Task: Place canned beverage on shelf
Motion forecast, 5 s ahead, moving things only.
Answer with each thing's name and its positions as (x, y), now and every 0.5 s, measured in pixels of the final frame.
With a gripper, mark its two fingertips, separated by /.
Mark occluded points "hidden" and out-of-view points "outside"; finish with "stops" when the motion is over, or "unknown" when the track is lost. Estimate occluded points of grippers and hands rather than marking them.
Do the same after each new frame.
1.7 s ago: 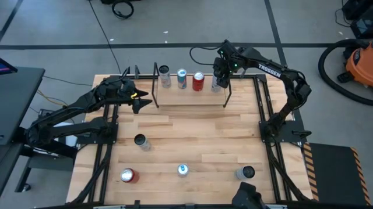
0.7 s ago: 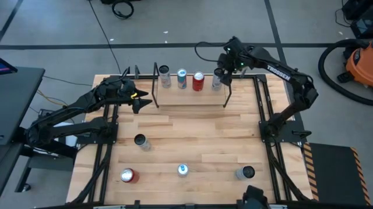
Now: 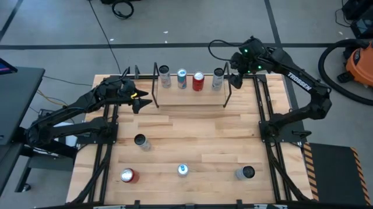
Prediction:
silver can with black lid: (245, 173) (245, 173) (245, 173) (245, 173) (245, 173) (245, 173) hidden hidden hidden hidden (218, 107)
robot's right gripper: (225, 79)/(230, 69) (231, 101)/(234, 90) (239, 121)/(240, 110) (244, 140)/(244, 127) (248, 156)/(249, 142) (252, 178)/(252, 162) (250, 181)/(250, 166) (248, 182)/(248, 168) (247, 174)/(246, 162) (236, 148)/(234, 136) (223, 118)/(222, 107)

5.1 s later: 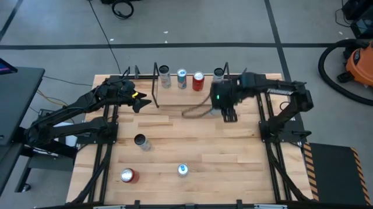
silver can with black lid: (218, 107) (217, 87) (216, 88) (216, 89) stops
robot's right gripper: (222, 112)/(221, 101) (220, 91)/(222, 81) (218, 92)/(219, 83) (219, 92)/(220, 84) (219, 92)/(221, 84) (218, 92)/(221, 83) (218, 94)/(221, 86) (219, 94)/(222, 85) (218, 94)/(221, 84) (216, 95)/(220, 85) (218, 93)/(222, 82)

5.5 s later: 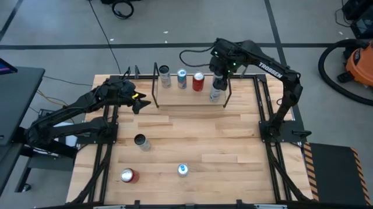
robot's left gripper: (146, 96)/(151, 102) (148, 94)/(152, 102) (151, 95)/(153, 104) (151, 100)/(150, 109) (143, 110)/(141, 120) (141, 117)/(140, 129) (139, 128)/(138, 139) (133, 144)/(135, 155) (132, 149)/(135, 160) (137, 151)/(139, 161) (139, 149)/(139, 161)
robot's right gripper: (215, 86)/(219, 74) (211, 94)/(213, 82) (201, 97)/(205, 84) (199, 107)/(204, 93) (199, 107)/(204, 93) (199, 107)/(204, 93) (202, 112)/(206, 98) stops

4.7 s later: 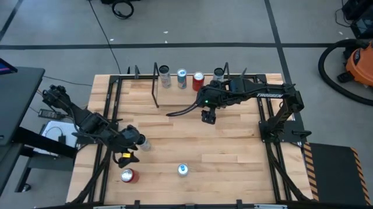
robot's left gripper: (138, 150)/(139, 161) (140, 148)/(139, 160) (141, 147)/(139, 161) (139, 147)/(136, 160) (135, 147)/(133, 162) (137, 147)/(135, 163) (143, 140)/(141, 155) (139, 147)/(140, 162) (131, 164)/(134, 178) (128, 168)/(132, 182) (127, 169)/(132, 183)

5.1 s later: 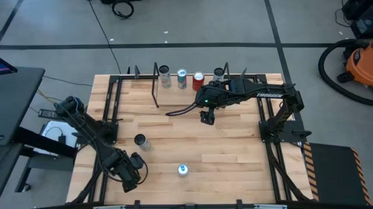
red soda can: hidden hidden hidden hidden hidden (155, 155) (170, 124) (171, 114) (172, 105) (173, 95) (170, 94)
robot's left gripper: (127, 169)/(132, 183) (129, 169)/(133, 181) (131, 166)/(135, 179) (132, 166)/(135, 178) (139, 167)/(140, 180) (152, 151)/(153, 164) (165, 116)/(166, 129) (165, 92)/(167, 104) (168, 85)/(170, 97) (170, 89)/(171, 100) (168, 89)/(169, 100)
robot's right gripper: (200, 113)/(203, 99) (200, 113)/(203, 99) (200, 113)/(203, 99) (200, 113)/(203, 99) (199, 113)/(203, 99) (200, 112)/(203, 98) (200, 109)/(204, 95) (199, 104)/(206, 91) (199, 105)/(208, 92) (205, 104)/(214, 92) (205, 106)/(213, 94)

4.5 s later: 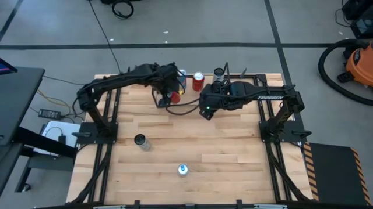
red soda can: (173, 95) (170, 94) (167, 93) stops
robot's left gripper: (170, 89)/(171, 100) (168, 89)/(169, 100) (165, 87)/(165, 97) (164, 87)/(165, 97) (164, 87)/(165, 97) (165, 86)/(166, 97) (167, 80)/(168, 93) (162, 80)/(163, 93) (157, 76)/(159, 90) (156, 76)/(158, 89) (148, 70)/(150, 85)
robot's right gripper: (205, 104)/(214, 92) (205, 106)/(213, 94) (204, 107)/(213, 94) (203, 107)/(212, 95) (203, 107)/(212, 95) (203, 107)/(212, 95) (201, 108)/(209, 95) (194, 107)/(202, 94) (181, 100)/(188, 87) (170, 98)/(174, 85) (164, 94)/(168, 82)

